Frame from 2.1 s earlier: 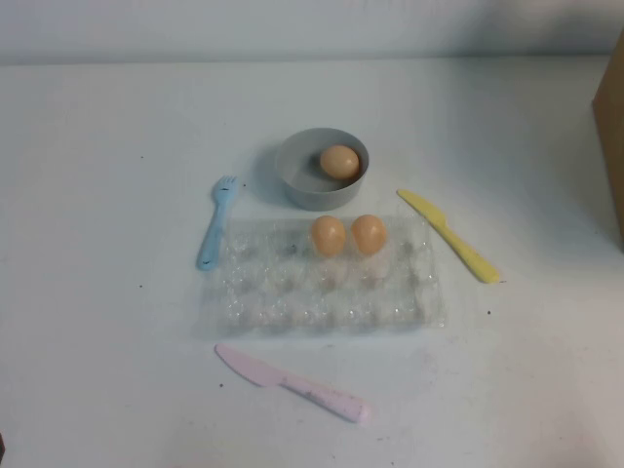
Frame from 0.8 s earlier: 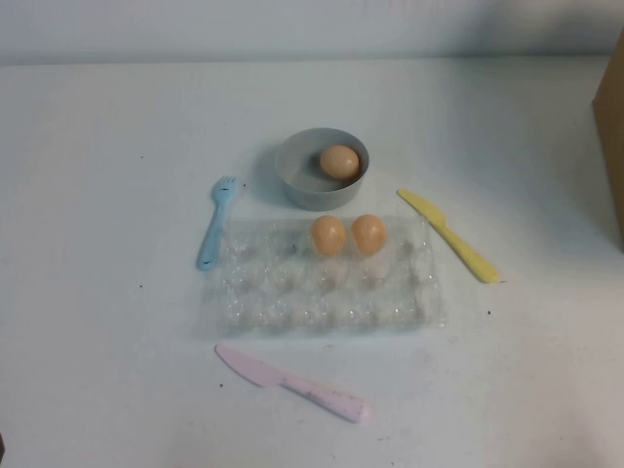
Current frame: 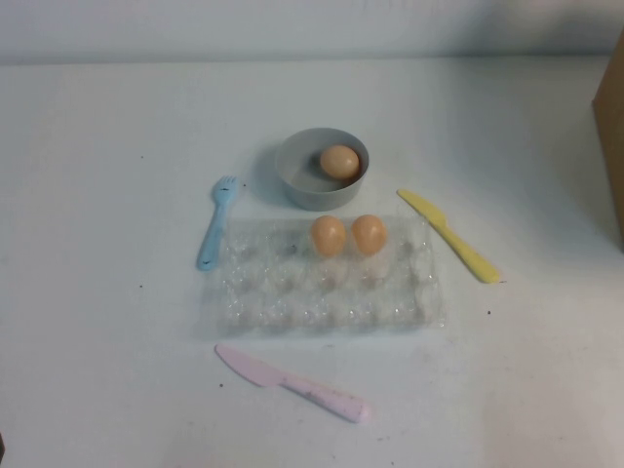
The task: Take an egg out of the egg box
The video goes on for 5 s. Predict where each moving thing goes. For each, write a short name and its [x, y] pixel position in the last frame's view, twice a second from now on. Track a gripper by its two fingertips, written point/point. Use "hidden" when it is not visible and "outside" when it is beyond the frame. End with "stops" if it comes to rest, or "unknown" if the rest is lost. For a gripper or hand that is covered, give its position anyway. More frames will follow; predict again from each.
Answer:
brown egg: [369, 234] [369, 234] [369, 234] [369, 234] [369, 234] [369, 234] [365, 231] [361, 228] [351, 206] [339, 180] [320, 150]
robot's right gripper: outside outside [551, 242]/[551, 242] [457, 196]/[463, 191] [411, 251]/[425, 210] [378, 239]/[387, 196] [362, 240]/[369, 204] [361, 240]/[368, 206] [361, 243]/[367, 211] [354, 229]/[359, 203] [304, 122]/[320, 97]

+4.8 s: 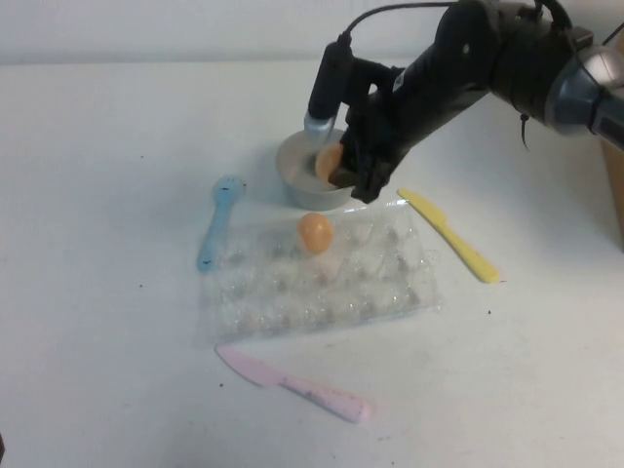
brown egg: [332, 164] [302, 130] [308, 173] [320, 183] [307, 180] [320, 183] [312, 182] stops
robot's right gripper: [337, 181]/[346, 154] [299, 142]/[316, 121] [293, 151]/[316, 123] [288, 68]/[290, 67] [357, 43]/[358, 43] [535, 119]/[535, 119] outside outside outside outside outside

